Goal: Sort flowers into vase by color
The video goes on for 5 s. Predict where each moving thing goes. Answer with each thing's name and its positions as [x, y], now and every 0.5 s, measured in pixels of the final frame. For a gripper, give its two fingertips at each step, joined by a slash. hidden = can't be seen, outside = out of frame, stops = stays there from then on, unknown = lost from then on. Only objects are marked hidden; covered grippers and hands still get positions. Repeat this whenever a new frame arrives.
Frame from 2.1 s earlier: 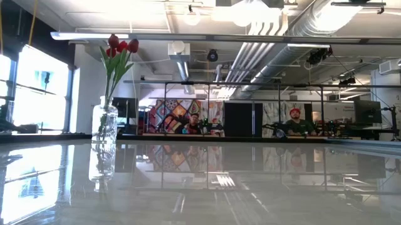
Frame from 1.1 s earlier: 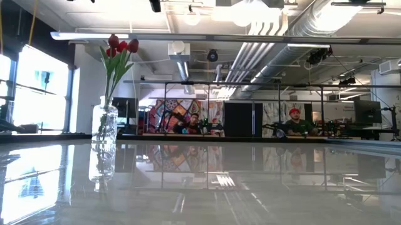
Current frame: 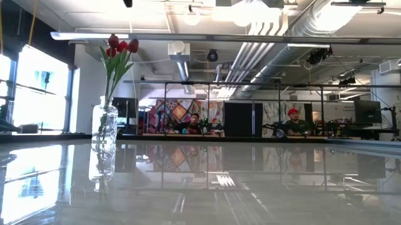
robot's left gripper: outside outside outside outside [136, 15]/[132, 5] [132, 26]/[132, 25] [126, 47]/[126, 47] [122, 47]/[122, 47] [122, 53]/[122, 53] [117, 47]/[117, 47] [110, 43]/[110, 43]
robot's right gripper: outside outside outside outside outside [272, 7]/[272, 8] [288, 26]/[288, 26] [300, 34]/[300, 34] [303, 41]/[303, 41] [311, 37]/[311, 37] [311, 41]/[311, 41]

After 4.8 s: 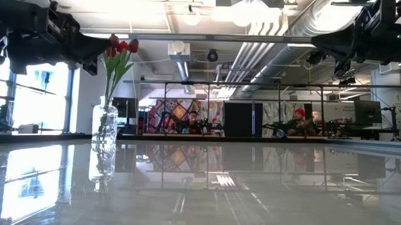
robot's left gripper: [114, 45]/[114, 45] [105, 39]/[105, 39] [105, 42]/[105, 42] [103, 31]/[103, 31] [99, 26]/[99, 26] [92, 24]/[92, 24] [91, 43]/[91, 43] stops
robot's right gripper: [311, 41]/[311, 41] [311, 41]/[311, 41] [310, 42]/[310, 42] [310, 41]/[310, 41] [311, 41]/[311, 41] [313, 37]/[313, 37] [313, 50]/[313, 50] [313, 59]/[313, 59] stops

